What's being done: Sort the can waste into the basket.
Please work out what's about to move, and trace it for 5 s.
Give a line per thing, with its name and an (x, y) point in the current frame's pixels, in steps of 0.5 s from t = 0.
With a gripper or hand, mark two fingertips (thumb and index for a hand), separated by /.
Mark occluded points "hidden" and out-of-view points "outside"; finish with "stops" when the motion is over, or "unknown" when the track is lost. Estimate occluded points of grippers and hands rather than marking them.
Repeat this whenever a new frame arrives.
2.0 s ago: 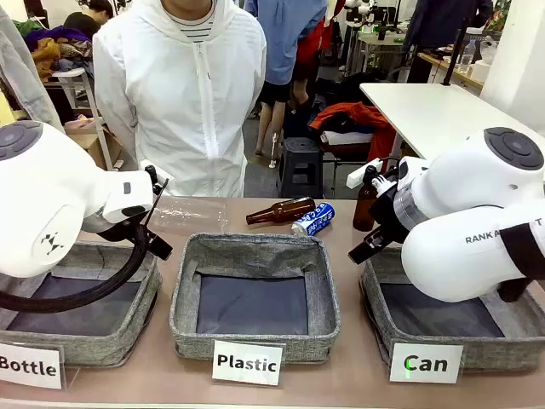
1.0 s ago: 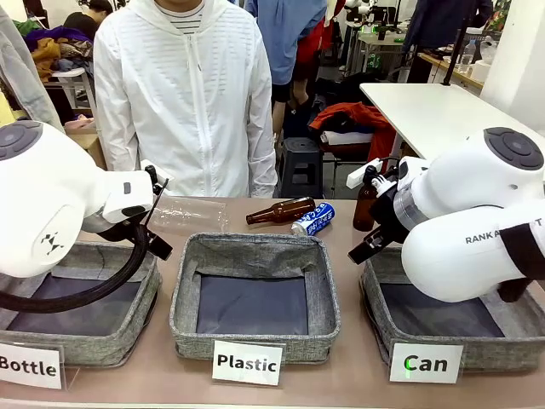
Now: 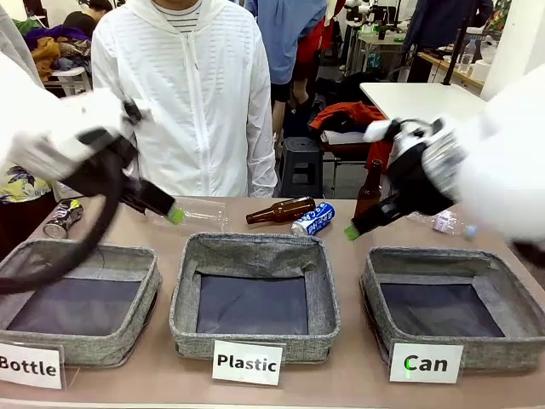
large clear plastic bottle: (185, 214) (185, 214) (185, 214) (185, 214) (185, 214) (190, 199) (223, 201) (251, 258) (261, 316) stops
hand on the left: outside outside (158, 164)/(160, 174) (176, 160)/(182, 169) (185, 189)/(192, 200) (196, 185)/(200, 195) (220, 181)/(232, 190) (254, 240)/(272, 255) (241, 236)/(261, 252) (213, 163)/(220, 168) (173, 169)/(175, 177)
robot's left gripper: (179, 222)/(148, 209) (22, 165)/(40, 180) outside outside outside stops
robot's right gripper: (378, 223)/(346, 235) (485, 184)/(483, 160) outside outside outside (456, 182)/(426, 169) (412, 178)/(377, 183) (498, 189)/(476, 178) (520, 207)/(504, 192) (442, 185)/(420, 186) (357, 173)/(330, 185)

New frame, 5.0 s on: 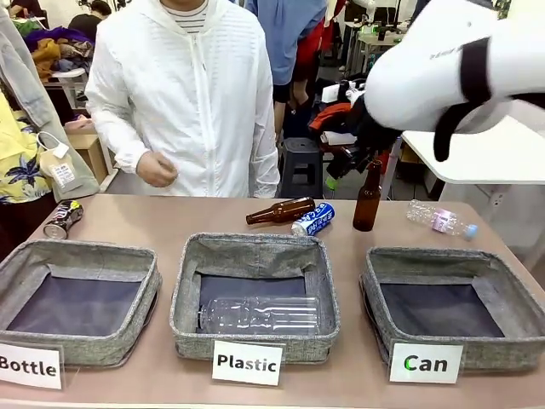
small plastic bottle with blue cap: (440, 219) (440, 219) (440, 219) (440, 219) (440, 219) (440, 219) (440, 219) (440, 219) (435, 198) (392, 130) (274, 194)
hand on the right: outside outside outside outside (269, 130)/(275, 130) (297, 125)/(306, 128) (414, 153)/(420, 155) (419, 213)/(439, 209) (415, 196)/(436, 187) (376, 133)/(394, 118) (290, 177)/(297, 191)
robot's right gripper: (357, 173)/(330, 185) (363, 169)/(333, 180) (344, 163)/(327, 181) (334, 180)/(350, 203) (327, 171)/(349, 196) (411, 162)/(432, 199) (541, 179)/(535, 221) outside (471, 193)/(464, 223) outside (525, 206)/(523, 237)

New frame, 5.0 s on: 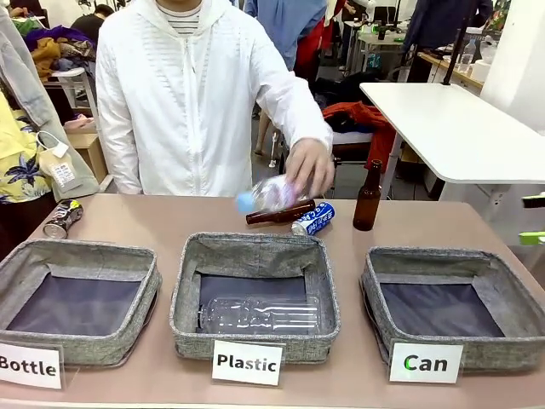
small plastic bottle with blue cap: (274, 194) (260, 275) (272, 285) stops
hand on the left: outside outside outside outside outside outside (171, 177)/(176, 188) (195, 141)/(201, 147) (226, 141)/(233, 146) (266, 178)/(274, 186) (290, 200)/(299, 211)
hand on the right: (290, 177)/(297, 191) (253, 245)/(264, 255) (260, 176)/(271, 185) (284, 168)/(292, 170) outside outside outside outside outside outside outside
robot's right gripper: (525, 206)/(523, 237) (438, 182)/(439, 215) (481, 187)/(479, 222) (445, 181)/(446, 219) (362, 164)/(380, 198) (320, 183)/(345, 207) (317, 185)/(342, 208) (314, 204)/(339, 225) (308, 206)/(331, 227) (371, 170)/(398, 204) (515, 169)/(525, 217)

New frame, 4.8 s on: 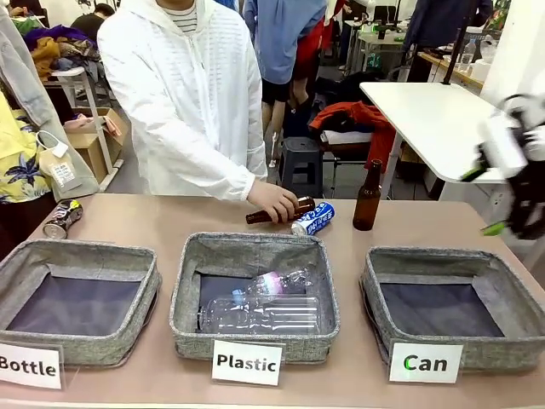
brown glass bottle: (283, 210) (282, 210) (263, 189) (181, 166) (87, 258) (51, 298) (43, 325) (38, 332) stops
blue and white can: (313, 220) (313, 220) (313, 220) (313, 220) (313, 220) (313, 220) (313, 220) (313, 220) (313, 221) (310, 221) (312, 186)
hand on the left: (290, 199)/(299, 210) (290, 200)/(299, 212) (273, 175)/(281, 186) (191, 147)/(199, 161) (102, 241)/(92, 268) (70, 284)/(52, 311) (62, 302)/(45, 316) (76, 271)/(64, 281) (122, 141)/(119, 154) (149, 154)/(152, 163) outside
robot's right gripper: (457, 181)/(477, 228) outside (526, 204)/(534, 247) (386, 197)/(406, 235) (362, 178)/(390, 207) (328, 184)/(355, 208) (310, 199)/(334, 219) (301, 209)/(323, 227) (303, 219)/(317, 230) (305, 220)/(317, 230) (308, 192)/(317, 201)

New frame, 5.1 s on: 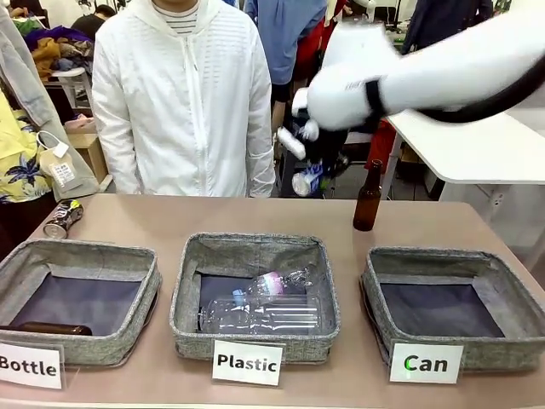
brown glass bottle: (368, 199) (368, 199) (368, 199) (368, 199) (368, 199) (368, 199) (296, 186) (220, 155) (184, 145) (136, 170) (91, 228)
blue and white can: (313, 177) (370, 176) (468, 249) (465, 276) (462, 303) (460, 331) stops
hand on the left: outside outside outside outside outside outside (165, 176)/(169, 190) (180, 158)/(188, 175) (185, 153)/(190, 163) (133, 168)/(131, 184) (89, 217)/(77, 242)
hand on the right: outside outside outside outside outside (371, 190)/(379, 190) (291, 171)/(298, 175) (210, 136)/(215, 143) (177, 122)/(186, 134) (210, 150)/(214, 165) (243, 179)/(244, 190)
robot's right gripper: (311, 177)/(321, 187) (368, 181)/(379, 194) (460, 252)/(461, 264) (473, 263)/(473, 283) (474, 259)/(473, 279) (465, 249)/(462, 268) (489, 206)/(491, 212) (502, 234)/(526, 235) (513, 218)/(534, 221) stops

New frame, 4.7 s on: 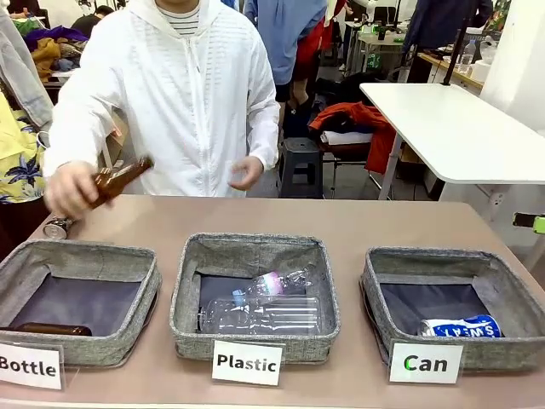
brown glass bottle: (106, 185) (81, 257) (66, 300) (61, 303) (56, 310) stops
hand on the left: (99, 176)/(94, 200) (82, 245)/(67, 271) (78, 259)/(59, 281) (115, 189)/(107, 201) (158, 143)/(161, 151) outside outside outside outside outside outside
hand on the right: (232, 169)/(231, 184) (250, 186)/(253, 195) (261, 198)/(266, 203) (261, 200)/(266, 206) outside outside outside outside outside outside outside
robot's left gripper: outside outside outside outside outside (47, 193)/(7, 183) (40, 191)/outside (72, 214)/(40, 205) (78, 225)/(47, 216) (74, 228)/(43, 218) (65, 225)/(54, 222)

